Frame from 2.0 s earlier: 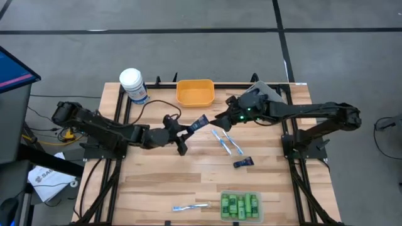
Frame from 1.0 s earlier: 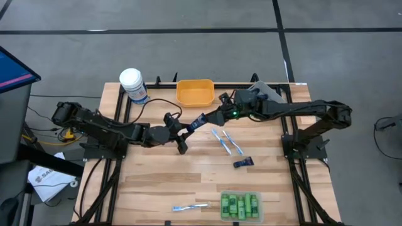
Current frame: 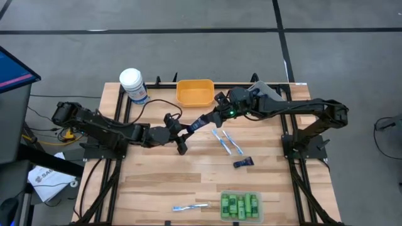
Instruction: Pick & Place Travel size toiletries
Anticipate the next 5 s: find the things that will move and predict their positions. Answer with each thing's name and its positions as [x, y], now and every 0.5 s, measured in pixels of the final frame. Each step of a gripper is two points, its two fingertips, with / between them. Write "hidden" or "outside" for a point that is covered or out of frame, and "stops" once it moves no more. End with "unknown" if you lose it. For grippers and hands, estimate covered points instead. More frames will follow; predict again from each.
dark blue toothpaste tube: [198, 124] [220, 103] [254, 97] hidden hidden [260, 99] stops
dark blue toothpaste tube: [244, 163] [244, 163] [244, 163] [244, 163] [244, 163] [244, 163] [244, 163] [244, 163] [243, 163] [243, 157] [248, 127]
robot's left gripper: [191, 126]/[194, 131] [190, 127]/[195, 137] [189, 129]/[194, 137] [189, 130]/[194, 138] [189, 131]/[194, 138] [189, 131]/[194, 138] [190, 134]/[194, 141] stops
robot's right gripper: [201, 118]/[201, 118] [221, 100]/[221, 100] [270, 93]/[270, 93] [271, 97]/[271, 97] [258, 109]/[264, 103] [252, 146]/[252, 135] [250, 165]/[247, 154] [249, 167]/[247, 156] [248, 165]/[247, 157] [248, 160]/[248, 158] [246, 133]/[247, 131]

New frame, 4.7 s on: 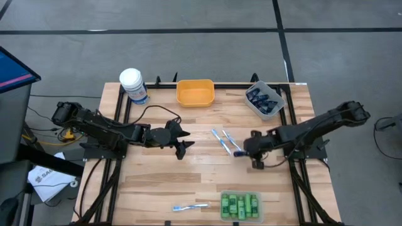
dark blue toothpaste tube: [244, 153] [251, 109] [256, 100] stops
blue and white toothbrush: [191, 207] [191, 207] [191, 207] [191, 207] [191, 207] [191, 207] [191, 206] [191, 206] [191, 205] [190, 201] [188, 166]
robot's left gripper: [191, 134]/[195, 142] [191, 134]/[195, 142] [191, 134]/[195, 142] [191, 134]/[195, 142] [190, 135]/[193, 143] [182, 158]/[182, 168] [182, 192]/[182, 203] [187, 203]/[187, 214] [186, 204]/[186, 213] [185, 204]/[185, 205] [185, 172]/[185, 172]
robot's right gripper: [247, 156]/[247, 154] [252, 115]/[253, 114] [269, 108]/[271, 107] [267, 109]/[274, 103] [256, 93]/[264, 87] [256, 105]/[260, 97] [252, 113]/[254, 105] [246, 119]/[248, 110] stops

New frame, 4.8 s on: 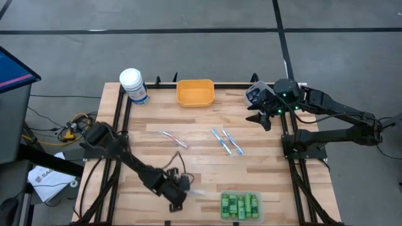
blue and white toothbrush: [187, 191] [190, 127] [192, 90] [191, 95] [192, 99] [195, 100] stops
blue and white toothbrush: [232, 143] [232, 143] [232, 143] [232, 143] [232, 143] [233, 143] [226, 131] [213, 111] [200, 90] [199, 91] [197, 92]
robot's left gripper: [183, 193]/[183, 194] [188, 119]/[188, 120] [187, 90]/[187, 90] [188, 95]/[188, 98] [186, 91]/[190, 100] [176, 75]/[182, 84] [173, 73]/[178, 81] [171, 74]/[177, 81] [165, 74]/[171, 82] stops
robot's right gripper: [246, 119]/[247, 110] [243, 116]/[245, 106] [239, 113]/[240, 104] [225, 113]/[230, 105] [234, 124]/[241, 119] [233, 144]/[238, 136] [235, 144]/[237, 140] [233, 130]/[233, 129] [207, 93]/[207, 93] [194, 85]/[194, 84] [197, 89]/[197, 87]

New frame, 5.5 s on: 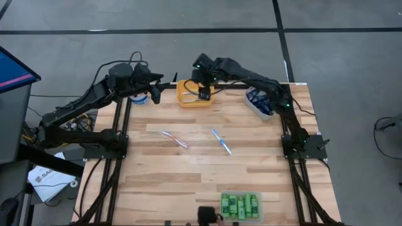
red and white toothbrush: [175, 140] [175, 140] [175, 140] [175, 137] [181, 121] [191, 99] [194, 98] stops
robot's left gripper: [164, 76]/[170, 83] [169, 119]/[170, 128] [176, 133]/[175, 141] [175, 138]/[174, 142] [182, 126]/[182, 127] [193, 90]/[193, 91] [196, 93]/[196, 94] [196, 90]/[197, 97] [181, 65]/[188, 75] [156, 56]/[162, 67] [156, 57]/[162, 67]
robot's right gripper: [199, 91]/[201, 82] [214, 99]/[215, 90] [217, 106]/[217, 97] [221, 110]/[222, 102] [226, 115]/[226, 107] [232, 110]/[232, 104] [233, 111]/[233, 106] [234, 109]/[236, 103] [223, 114]/[227, 106] [220, 128]/[225, 121] [220, 142]/[224, 135]

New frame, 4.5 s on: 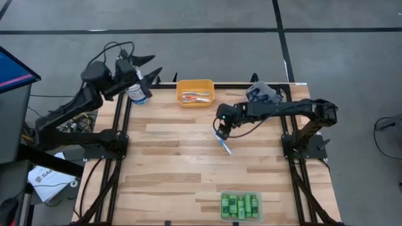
blue and white toothbrush: [221, 142] [221, 142] [222, 137] [213, 111] [200, 91] [195, 90] [195, 92] stops
robot's left gripper: [156, 56]/[162, 67] [156, 57]/[162, 67] [156, 57]/[162, 67] [156, 57]/[162, 67] [155, 58]/[161, 67] [152, 58]/[158, 67] [148, 55]/[155, 64] [133, 70]/[133, 70] [138, 86]/[138, 86] [148, 99]/[148, 99] [155, 112]/[155, 112]
robot's right gripper: [220, 128]/[225, 121] [220, 142]/[224, 135] [223, 142]/[224, 140] [216, 117]/[216, 116] [198, 88]/[198, 88] [196, 89]/[196, 88] [195, 84]/[197, 75] [230, 63]/[230, 62] [257, 88]/[257, 88] [262, 107]/[262, 107] [264, 114]/[264, 114]

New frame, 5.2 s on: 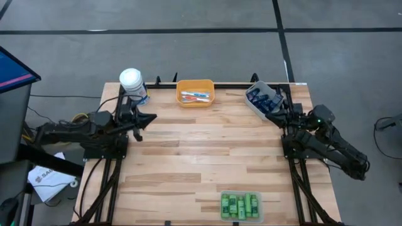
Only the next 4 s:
robot's left gripper: [157, 115]/[157, 115] [144, 116]/[144, 116] [155, 126]/[155, 126] [158, 130]/[158, 130] stops
robot's right gripper: [264, 115]/[264, 115] [261, 118]/[261, 118] [254, 122]/[254, 122] stops

